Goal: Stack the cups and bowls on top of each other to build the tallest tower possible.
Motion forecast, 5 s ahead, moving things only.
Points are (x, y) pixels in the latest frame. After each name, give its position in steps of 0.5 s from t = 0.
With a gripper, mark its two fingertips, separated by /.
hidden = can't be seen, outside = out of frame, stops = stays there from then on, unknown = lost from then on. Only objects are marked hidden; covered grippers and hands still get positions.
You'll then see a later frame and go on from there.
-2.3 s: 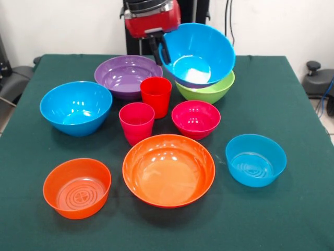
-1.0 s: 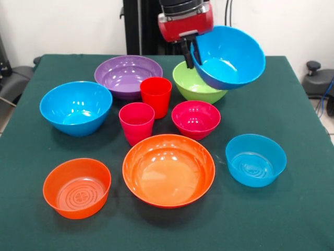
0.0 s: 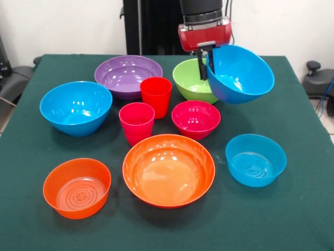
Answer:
large blue bowl: (240, 74) (238, 79) (232, 87) (226, 93) (223, 95) (220, 94) (213, 94) (210, 84) (211, 67) (218, 60) (230, 59)
green bowl: (204, 82) (204, 82) (205, 79) (216, 74) (228, 79) (229, 83) (228, 85) (240, 81) (243, 79) stops
small pink bowl: (196, 120) (196, 120) (200, 118) (208, 119) (209, 119) (208, 119) (205, 121) stops
gripper: (211, 78)/(211, 78) (209, 81)/(209, 81) (202, 89)/(202, 89) (197, 96)/(197, 96) (194, 97)/(194, 97) (193, 97)/(193, 97) (186, 97)/(186, 97) (180, 90)/(180, 90) (178, 68)/(178, 68) (185, 63)/(185, 63) (194, 61)/(194, 61)

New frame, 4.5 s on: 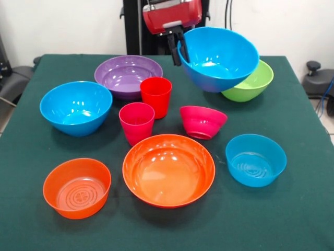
large blue bowl: (218, 60) (230, 59) (239, 63) (231, 66) (219, 69) (201, 73) (184, 77) (181, 84) (181, 88) (185, 90) (196, 90)
red cup: (156, 98) (156, 98) (156, 98) (156, 98) (156, 98) (154, 98) (146, 97) (136, 101) (131, 106) (128, 109) (128, 109)
gripper: (185, 63)/(185, 63) (194, 61)/(194, 61) (204, 67)/(204, 67) (201, 70)/(201, 70) (191, 72)/(191, 72) (173, 73)/(173, 73) (157, 76)/(157, 76) (153, 82)/(153, 82) (149, 86)/(149, 86) (157, 90)/(157, 90) (166, 91)/(166, 91)

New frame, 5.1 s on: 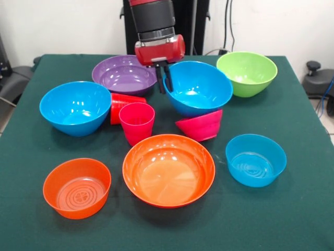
large blue bowl: (198, 89) (211, 89) (220, 89) (229, 94) (224, 96) (215, 100) (205, 106) (197, 112) (190, 112) (188, 112) (199, 108)
small pink bowl: (199, 125) (206, 130) (208, 131) (208, 131) (208, 131) (209, 131) (204, 130) (199, 132) (196, 132) (196, 132) (201, 132)
wide shallow orange bowl: (169, 172) (169, 172) (169, 172) (169, 172) (169, 172) (169, 172) (169, 172) (164, 177) (162, 178) stops
gripper: (168, 92)/(168, 92) (182, 93)/(182, 93) (190, 93)/(190, 93) (198, 96)/(198, 96) (194, 97)/(194, 97) (184, 100)/(184, 100) (173, 105)/(173, 105) (164, 109)/(164, 109) (159, 110)/(159, 110) (159, 110)/(159, 110) (169, 108)/(169, 108)

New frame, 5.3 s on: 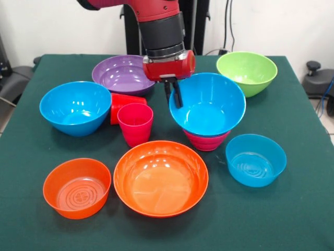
large blue bowl: (207, 105) (215, 102) (218, 104) (214, 112) (209, 115) stops
gripper: (178, 107)/(178, 107) (185, 107)/(185, 107) (186, 108)/(186, 108) (180, 115)/(180, 115) (175, 117)/(175, 117) (175, 118)/(175, 118) (186, 116)/(168, 117) (185, 106)/(167, 107) (178, 100)/(159, 100) (168, 87)/(148, 88) (162, 72)/(143, 72)

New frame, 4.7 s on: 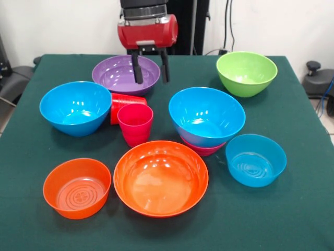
gripper: (164, 81)/(144, 82) (163, 69)/(145, 68) (165, 63)/(147, 62) (166, 58)/(149, 57) (166, 63)/(150, 62) (165, 67)/(149, 66) (168, 67)/(153, 66) (167, 67)/(153, 66) (166, 68)/(152, 67) (160, 67)/(146, 65) (149, 65)/(149, 65)

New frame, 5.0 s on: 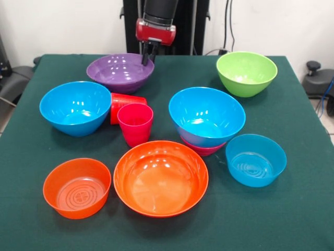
large blue bowl: (207, 117) (207, 117) (207, 117) (207, 117) (212, 120) (224, 132) (235, 147) stops
small pink bowl: (204, 135) (204, 135) (204, 135) (204, 135) (207, 137) (211, 140) hidden hidden hidden hidden hidden
shallow purple bowl: (121, 74) (112, 72) (110, 56) (124, 49) (153, 63) (180, 85) (185, 103) (178, 103) (173, 88) (173, 78) (174, 83)
small translucent blue bowl: (256, 161) (256, 161) (256, 161) (256, 161) (259, 162) (269, 167) (278, 172) stops
gripper: (150, 65)/(150, 65) (145, 64)/(145, 64) (142, 55)/(142, 55) (151, 44)/(151, 44) (180, 57)/(180, 57) (215, 81)/(215, 81) (225, 104)/(225, 104) (219, 108)/(219, 108) (211, 94)/(211, 94) (213, 80)/(213, 80) (218, 87)/(218, 87)

